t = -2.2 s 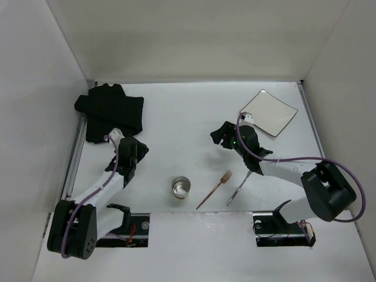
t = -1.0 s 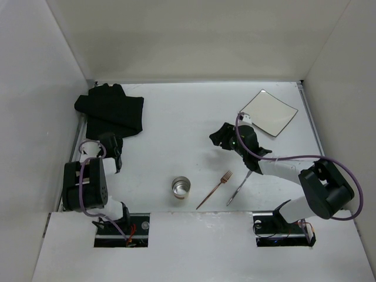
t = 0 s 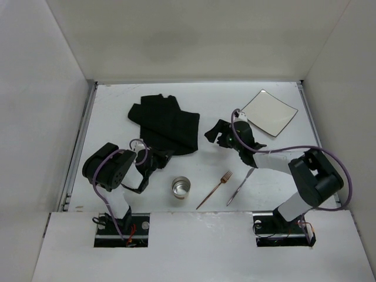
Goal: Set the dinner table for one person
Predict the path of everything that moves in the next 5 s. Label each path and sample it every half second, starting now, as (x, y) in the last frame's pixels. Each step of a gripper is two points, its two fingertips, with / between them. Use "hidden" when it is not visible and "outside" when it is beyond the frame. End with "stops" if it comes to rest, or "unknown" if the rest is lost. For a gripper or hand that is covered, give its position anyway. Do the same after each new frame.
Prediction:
black cloth placemat: (165, 125) (174, 126) (179, 126) (179, 126) (177, 118) (177, 108) (183, 124) (183, 130) (183, 131) (184, 130) (187, 128)
robot's left gripper: (173, 153)/(173, 152) (172, 157)/(174, 152) (161, 150)/(165, 144) (149, 150)/(156, 143) (152, 139)/(153, 138) (136, 126)/(137, 125) (136, 148)/(137, 147) (131, 154)/(136, 148) (133, 162)/(138, 157) (136, 159)/(137, 157) (145, 153)/(147, 151)
robot's right gripper: (206, 134)/(217, 137) (204, 133)/(213, 139) (208, 126)/(214, 131) (208, 127)/(213, 131) (206, 117)/(206, 117) (221, 103)/(221, 103) (224, 142)/(224, 142) (224, 143)/(234, 149) (230, 150)/(236, 153) (232, 150)/(236, 153) (241, 146)/(241, 146)

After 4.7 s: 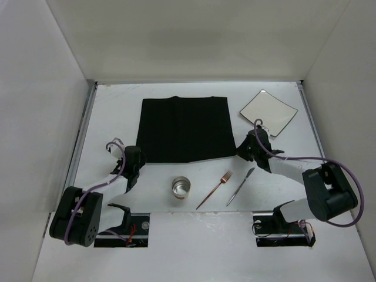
robot's left gripper: (139, 157)/(140, 156) (144, 153)/(146, 152) (138, 150)/(145, 144) (153, 147)/(160, 143) (156, 143)/(163, 139) stops
robot's right gripper: (235, 151)/(236, 151) (241, 145)/(243, 147) (241, 134)/(250, 141) (276, 127)/(278, 133) (276, 133)/(277, 139) (279, 126)/(279, 132) (276, 126)/(276, 131) (272, 126)/(272, 131) (271, 127)/(272, 135) (271, 131)/(272, 136) (270, 126)/(271, 132)

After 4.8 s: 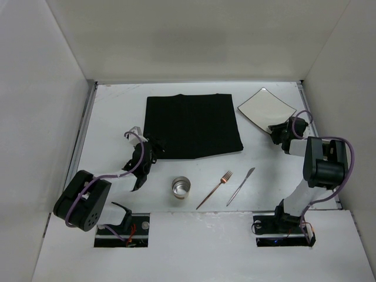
white square plate: (267, 111) (266, 106) (266, 105) (258, 103) (212, 105) (188, 113) (185, 120) (185, 123) stops
robot's left gripper: (158, 144)/(164, 140) (157, 144)/(163, 140) (157, 142)/(163, 138) (156, 141)/(162, 137) (151, 140)/(156, 136) (149, 140)/(155, 136) (149, 140)/(155, 136) (150, 141)/(156, 136) (150, 140)/(155, 136) (160, 142)/(164, 141) (167, 156)/(174, 156)
robot's right gripper: (270, 127)/(271, 133) (271, 126)/(271, 126) (276, 122)/(276, 122) (273, 116)/(273, 116) (224, 117)/(224, 117) (210, 122)/(210, 122) (202, 130)/(202, 130) (204, 132)/(204, 133) (210, 134)/(212, 139) (216, 127)/(216, 127) (215, 135)/(215, 135)

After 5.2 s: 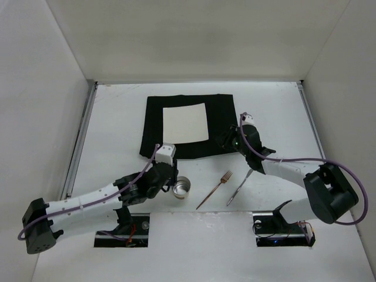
metal cup: (181, 187) (181, 187) (181, 187) (190, 166) (213, 110) (223, 99) (224, 102) stops
robot's left gripper: (170, 169)/(177, 170) (169, 174)/(175, 176) (169, 176)/(175, 177) (178, 167)/(180, 168) (203, 98)/(205, 97) (217, 98)/(219, 98) (216, 99)/(218, 99) (214, 100)/(221, 99) (216, 87)/(226, 88) (194, 170)/(201, 174) (199, 189)/(205, 194)
robot's right gripper: (216, 138)/(220, 139) (223, 135)/(227, 137) (222, 136)/(227, 137) (227, 135)/(232, 137) (236, 134)/(240, 137) stops

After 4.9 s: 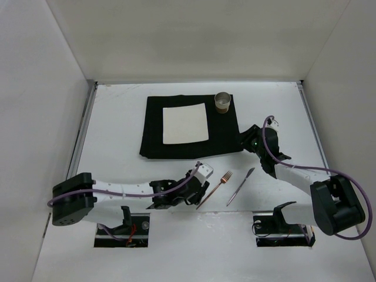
copper fork: (214, 190) (214, 190) (215, 189) (193, 161) hidden (156, 129) (156, 130) hidden (156, 130) stops
robot's left gripper: (198, 187)/(204, 193) (207, 190)/(214, 196) (211, 194)/(215, 198) (195, 174)/(197, 176) (156, 135)/(158, 134) (156, 131)/(158, 131) (155, 135)/(158, 135) (162, 123)/(167, 123) (222, 175)/(226, 178) (238, 182)/(244, 188) (237, 187)/(243, 193)
robot's right gripper: (236, 135)/(241, 138) (236, 135)/(240, 139) (236, 134)/(240, 137) (238, 133)/(242, 137) (237, 134)/(242, 138) (236, 134)/(241, 138) (235, 135)/(240, 138) (237, 135)/(239, 137) (249, 127)/(250, 127) (259, 129)/(262, 131) (263, 128)/(267, 131)

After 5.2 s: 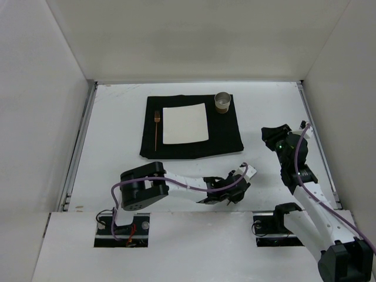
silver knife: (241, 187) (241, 186) (234, 156) (221, 129) (217, 126) (214, 122) stops
robot's left gripper: (235, 188)/(241, 194) (238, 189)/(240, 190) (232, 155)/(234, 156) (220, 133)/(222, 132) (216, 130)/(218, 130) (213, 125)/(215, 125) (214, 125)/(217, 125) (211, 125)/(230, 124) (184, 114)/(205, 113) (111, 162)/(126, 145) (114, 164)/(129, 148)
robot's right gripper: (263, 128)/(266, 131) (263, 127)/(266, 130) (265, 127)/(268, 130) (263, 130)/(266, 133) (260, 130)/(263, 133) (259, 130)/(263, 133) (259, 129)/(263, 132) (259, 129)/(263, 133) (254, 132)/(256, 134) (253, 133)/(256, 135) (243, 131)/(248, 134)

